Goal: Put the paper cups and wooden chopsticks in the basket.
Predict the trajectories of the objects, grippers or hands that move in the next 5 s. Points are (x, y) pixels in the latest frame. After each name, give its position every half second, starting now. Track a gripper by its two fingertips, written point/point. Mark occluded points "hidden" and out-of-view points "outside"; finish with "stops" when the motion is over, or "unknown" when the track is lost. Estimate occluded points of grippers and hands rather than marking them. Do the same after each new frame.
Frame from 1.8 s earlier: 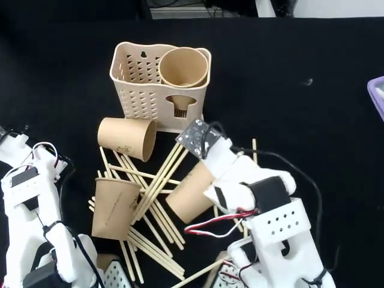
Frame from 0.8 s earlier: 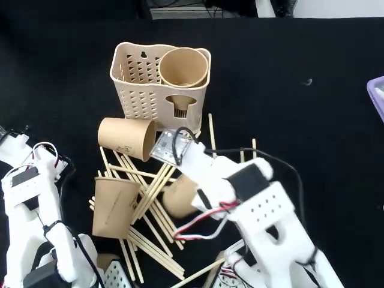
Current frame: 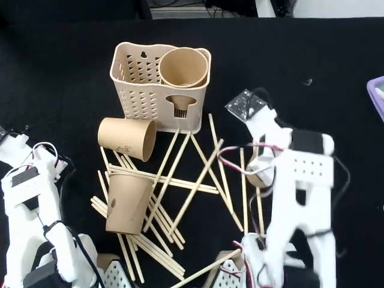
brown paper cup: (270, 162) (269, 151) (287, 90) (252, 75) (217, 60) (194, 50) (194, 49) (198, 48) (187, 57) (183, 72) (183, 73)
brown paper cup: (128, 203) (140, 205) (149, 206) (151, 206) (153, 207) stops
wooden chopstick: (167, 182) (195, 194) stops
wooden chopstick: (158, 178) (164, 175) (178, 183) stops
right gripper: (275, 167)/(279, 163) (274, 156)/(278, 152) (281, 109)/(286, 104) (247, 94)/(252, 89) (213, 79)/(218, 74) (192, 69)/(197, 64) (192, 68)/(197, 63) (197, 66)/(202, 61) (185, 74)/(191, 68) (175, 83)/(193, 68) (180, 134)/(196, 118)

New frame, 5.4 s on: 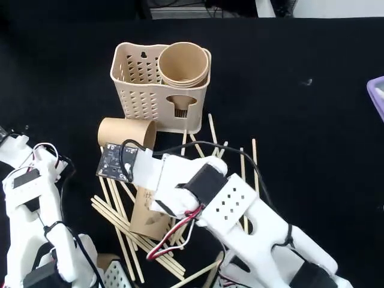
brown paper cup: (154, 208) (154, 208) (153, 208) (137, 197) (191, 176) (244, 154) (257, 153) (258, 141) (261, 80) (212, 43) (196, 39)
wooden chopstick: (179, 183) (179, 183) (183, 186) (187, 187) stops
three wooden chopsticks: (137, 238) (137, 238) (137, 238) (125, 248) (128, 245) (130, 241) stops
right gripper: (161, 201)/(168, 180) (156, 205)/(162, 185) (154, 203)/(161, 186) (151, 201)/(153, 196) (202, 181)/(205, 175) (254, 160)/(258, 155) (266, 160)/(270, 155) (260, 152)/(264, 148) (258, 102)/(262, 97) (210, 67)/(215, 62) (194, 61)/(200, 56)

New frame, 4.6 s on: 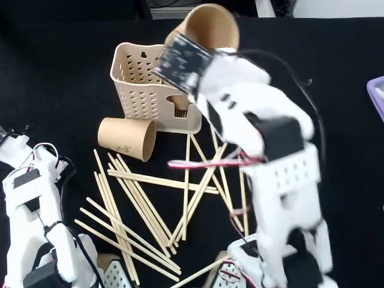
brown paper cup: (202, 36) (194, 40) hidden (183, 69) (183, 69) (183, 69) (183, 69) (183, 69) (183, 69) hidden (183, 69)
brown paper cup: (128, 138) (128, 138) (128, 138) (128, 138) (128, 138) (128, 138) (142, 123) (166, 98) (190, 73) (183, 44) (194, 35)
right gripper: (201, 60)/(206, 55) (193, 62)/(198, 56) (163, 69)/(182, 59) (139, 115)/(161, 100) (134, 154)/(152, 139) (135, 159)/(148, 146) (144, 144)/(154, 134) (159, 123)/(167, 114) (173, 102)/(181, 95) (176, 67)/(182, 63) (187, 57)/(193, 54)

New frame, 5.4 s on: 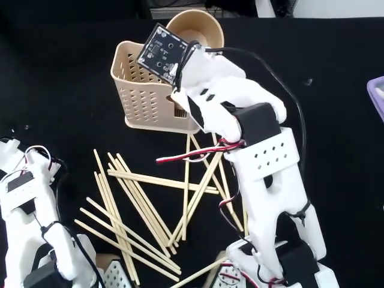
brown paper cup: (194, 41) (184, 49) (183, 57) (183, 62) stops
right gripper: (185, 62)/(191, 58) (171, 71)/(186, 55) (186, 104)/(207, 86) (195, 145)/(217, 129) (198, 181)/(217, 170) (203, 185)/(223, 176) (202, 186)/(223, 178) (201, 187)/(223, 180) (199, 188)/(222, 181) (197, 189)/(219, 181) (196, 190)/(216, 182)

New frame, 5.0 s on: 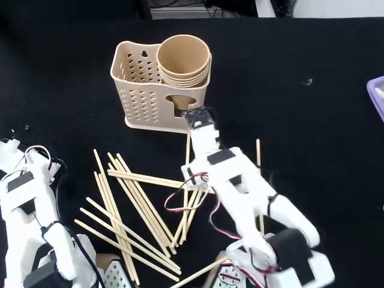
wooden chopstick: (200, 191) (206, 191) (212, 190) (215, 190) (216, 191) (216, 192) (216, 192) (216, 192) (217, 192) stops
wooden chopstick: (194, 196) (198, 196) (203, 197) (206, 198) (208, 198) (210, 198) (211, 199) (211, 199) (211, 198) (212, 198) (213, 195)
wooden chopstick: (187, 187) (188, 188) (189, 188) (191, 188) (193, 188) (195, 187) stops
wooden chopstick: (217, 183) (212, 183) (208, 184) (206, 185) (206, 185) stops
pair of wooden chopsticks: (163, 182) (161, 181) (159, 180) (158, 179) stops
right gripper: (196, 190)/(216, 182) (197, 189)/(215, 182) (199, 188)/(214, 182) (201, 188)/(214, 183) (203, 188)/(215, 184) (206, 189)/(216, 185) (207, 190)/(218, 185) (208, 191)/(221, 185) (208, 192)/(222, 184) (208, 190)/(220, 183) (209, 188)/(217, 183)

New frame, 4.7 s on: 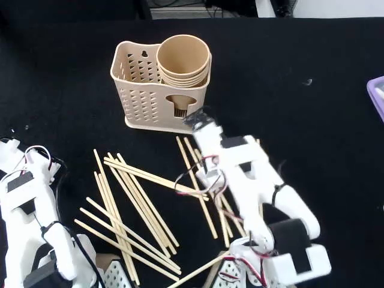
wooden chopstick: (220, 192) (218, 190) (223, 176) (224, 154) (185, 97) (143, 30) (130, 38) (134, 56) (134, 69) stops
wooden chopstick: (212, 197) (214, 193) (224, 181) (228, 162) (189, 108) (143, 42) (130, 50) (132, 64) (130, 69) stops
right gripper: (209, 190)/(220, 183) (209, 187)/(215, 184) (221, 178)/(227, 175) (221, 153)/(227, 150) (182, 97)/(191, 95) (135, 22)/(148, 20) (118, 18)/(131, 14) (126, 41)/(144, 32) (154, 91)/(168, 80) (187, 195)/(190, 181) (185, 241)/(184, 227)

